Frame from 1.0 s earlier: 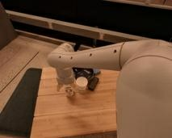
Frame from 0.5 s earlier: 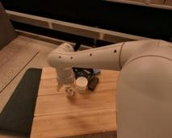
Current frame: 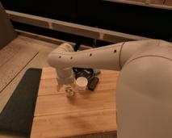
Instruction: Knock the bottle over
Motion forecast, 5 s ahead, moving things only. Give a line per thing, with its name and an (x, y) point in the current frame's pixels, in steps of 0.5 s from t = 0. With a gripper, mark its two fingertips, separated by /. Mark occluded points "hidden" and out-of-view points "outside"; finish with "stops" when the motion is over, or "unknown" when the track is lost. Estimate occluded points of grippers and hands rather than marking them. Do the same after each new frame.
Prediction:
clear plastic bottle: (69, 86) (69, 86) (69, 86) (69, 86) (69, 85) (69, 83) (69, 81) stops
robot's right gripper: (59, 91)/(76, 89) (59, 91)/(76, 89) (59, 91)/(76, 89) (51, 97)/(68, 93) (53, 97)/(69, 93) (56, 89)/(71, 84) (54, 88)/(68, 81) (60, 78)/(73, 70) (62, 76)/(75, 69) (60, 86)/(74, 80) (57, 91)/(72, 85)

